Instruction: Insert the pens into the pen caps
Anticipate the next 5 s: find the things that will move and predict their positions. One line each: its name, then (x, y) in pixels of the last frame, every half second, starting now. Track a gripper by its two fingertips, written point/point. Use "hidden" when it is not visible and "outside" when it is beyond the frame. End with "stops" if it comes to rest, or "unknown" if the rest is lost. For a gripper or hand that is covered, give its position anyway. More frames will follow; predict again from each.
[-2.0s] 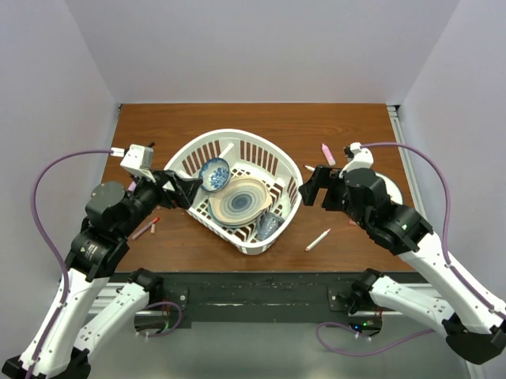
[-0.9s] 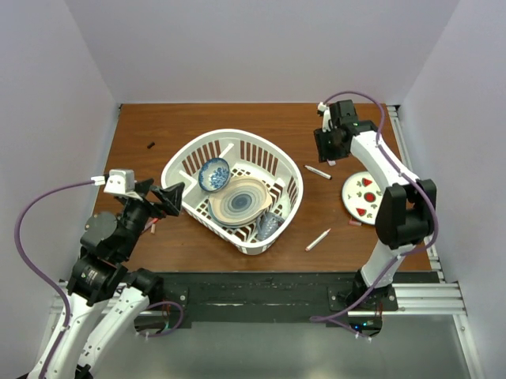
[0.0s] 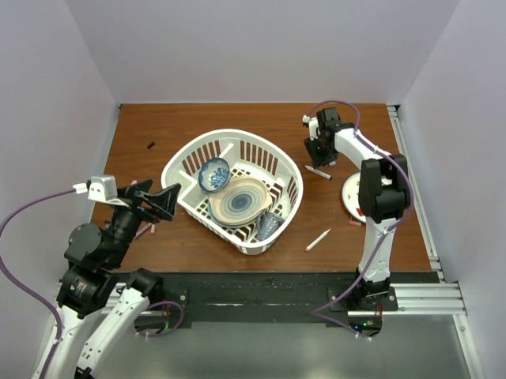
white marker pen: (318, 172) (318, 174) (317, 173) (297, 160) (265, 170) (259, 177) (260, 178) (271, 178) (288, 183) (293, 181) (294, 180)
robot's left gripper: (152, 179)/(178, 183) (156, 180)/(180, 185) (192, 161)/(212, 164) (233, 154)/(247, 156) (257, 156)/(267, 159) (266, 163)/(267, 163) (266, 163)/(266, 164) (211, 112)/(232, 111) (134, 118)/(157, 111) (130, 130)/(149, 127) (145, 142)/(159, 140)
robot's right gripper: (315, 167)/(322, 164) (316, 175)/(321, 173) (321, 177)/(322, 177) (286, 164)/(287, 164) (264, 171)/(265, 171) (254, 181)/(258, 178) (250, 185)/(251, 184) (258, 186)/(260, 185) (277, 190)/(278, 188) (284, 187)/(285, 186) (284, 185)/(286, 184)

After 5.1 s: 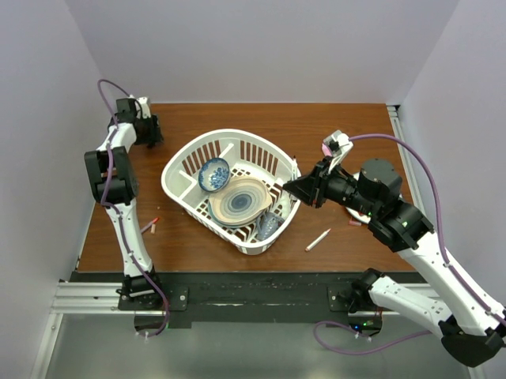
white marker pen: (294, 179) (295, 179) (295, 180) (296, 180) (294, 179) (295, 180) (298, 181) (302, 182) (280, 190) (239, 206) (218, 206)
black pen cap: (150, 145) (150, 145) (151, 146) (151, 146) (151, 147) (151, 147) (152, 142) (152, 134) (184, 123) (207, 167) (206, 167)
robot's left gripper: (149, 141)/(162, 139) (155, 141)/(167, 139) (154, 145)/(166, 144) (146, 139)/(160, 138) (140, 139)/(151, 138) (144, 145)/(154, 145) (150, 144)/(153, 144) (153, 137)/(153, 137) (189, 122)/(189, 122) (205, 163)/(205, 163) (205, 163)/(205, 163)
robot's right gripper: (285, 184)/(287, 183) (285, 184)/(287, 182) (287, 184)/(288, 183) (286, 185)/(288, 184) (285, 185)/(287, 184) (286, 185)/(288, 184) (287, 184)/(289, 183) (292, 187)/(293, 185) (269, 197)/(270, 196) (230, 216)/(231, 215) (209, 213)/(210, 212)

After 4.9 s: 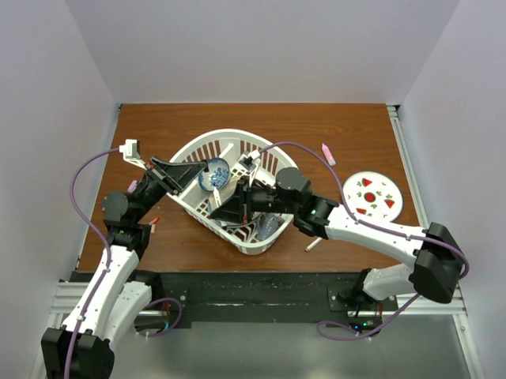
white marker pen: (219, 207) (214, 201) (212, 198) (212, 194) (215, 189) (230, 202) (232, 206) (232, 207) (232, 207) (233, 206) (239, 204)
black pen cap: (206, 167) (206, 168) (206, 173) (207, 172) (209, 169) (225, 182) (228, 187) (228, 188) hidden (230, 189) (233, 188)
robot's left gripper: (205, 163)/(205, 163) (206, 165)/(206, 165) (206, 170)/(206, 170) (205, 171)/(205, 171) (206, 173)/(208, 184) (209, 170)/(209, 189) (225, 171)/(222, 189) (230, 175)/(226, 189) (235, 180)/(232, 189) (238, 183)/(237, 185) (242, 183)/(242, 184)
robot's right gripper: (211, 215)/(212, 213) (205, 209)/(206, 208) (204, 206)/(205, 205) (202, 202)/(203, 200) (209, 198)/(210, 196) (221, 214)/(222, 212) (224, 218)/(225, 216) (224, 219)/(225, 217) (224, 220)/(225, 218) (224, 219)/(225, 217) (233, 213)/(234, 211)

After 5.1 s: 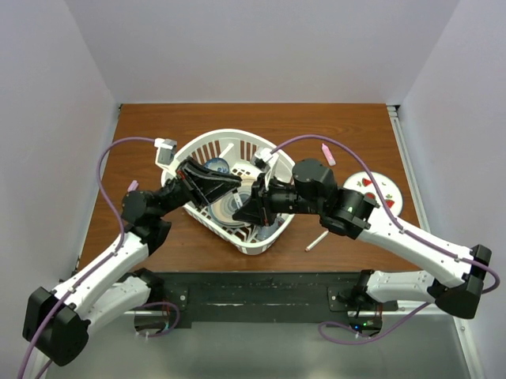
white marker pen: (240, 204) (238, 209) (237, 213) (239, 214) (241, 208) (263, 190) (307, 180) (321, 179) (314, 195) (309, 203) (309, 203)
black pen cap: (234, 188) (229, 194) (227, 199) (229, 199) (231, 193) (261, 170) (300, 160) hidden hidden hidden hidden
robot's left gripper: (242, 183)/(242, 184) (235, 192)/(235, 193) (238, 195)/(238, 196) (239, 196)/(239, 197) (239, 188)/(239, 189) (248, 130)/(263, 153) (202, 152)/(230, 168) (174, 168)/(206, 178) (160, 167)/(193, 174) stops
robot's right gripper: (234, 213)/(235, 210) (232, 219)/(233, 217) (231, 224)/(231, 221) (234, 222)/(235, 219) (234, 216)/(235, 213) (251, 197)/(252, 194) (308, 175)/(311, 175) (315, 182)/(318, 182) (310, 199)/(313, 199) (307, 206)/(313, 206) (309, 180)/(323, 180)

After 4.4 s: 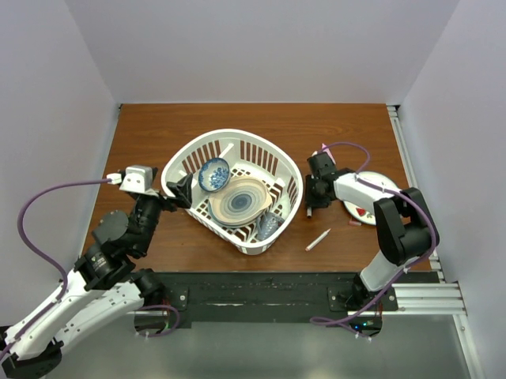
pink highlighter: (328, 155) (328, 155) (328, 155) (328, 155) (328, 155) (322, 152) (281, 141) (257, 168) (255, 171) (256, 183) (251, 186)
robot's left gripper: (158, 167)/(191, 172) (157, 167)/(190, 172) (156, 168)/(189, 173) (156, 168)/(189, 173) (158, 168)/(190, 174) (170, 166)/(199, 172) (219, 156)/(243, 161) (237, 158)/(256, 161) (256, 158)/(257, 159) (257, 173)/(258, 173) (253, 175)/(253, 176)
robot's right gripper: (306, 206)/(313, 206) (308, 192)/(320, 193) (318, 150)/(335, 149) (326, 155)/(339, 153) (326, 157)/(336, 155) (329, 152)/(331, 151) (279, 147)/(283, 145) (256, 173)/(259, 171) (253, 174)/(256, 172) (245, 188)/(250, 181) (252, 204)/(251, 198)

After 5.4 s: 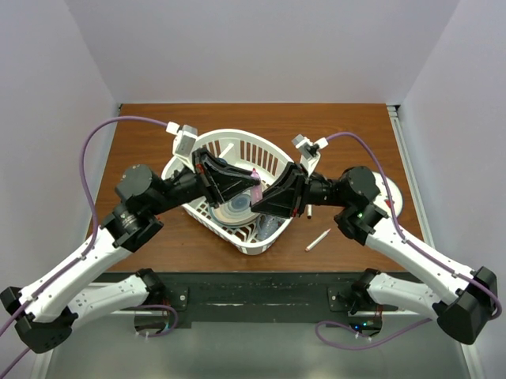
pink highlighter: (256, 188) (256, 188) (256, 186) (259, 187) (261, 186) (251, 175) (248, 172) (248, 172) (248, 172) (250, 172) (253, 173)
robot's left gripper: (259, 178)/(259, 179) (242, 158)/(260, 173) (186, 114)/(218, 112) (128, 168)/(136, 143) (128, 189)/(122, 166) (126, 193)/(118, 174) (130, 191)/(123, 174) (137, 192)/(132, 176) (135, 189)/(132, 182) (133, 188)/(131, 184) (133, 193)/(133, 188)
robot's right gripper: (251, 207)/(250, 204) (252, 207)/(251, 205) (252, 203)/(253, 201) (260, 205)/(261, 203) (258, 204)/(259, 202) (249, 192)/(250, 190) (246, 191)/(247, 189) (246, 191)/(247, 190) (246, 191)/(247, 190) (246, 191)/(247, 190) (252, 192)/(253, 190)

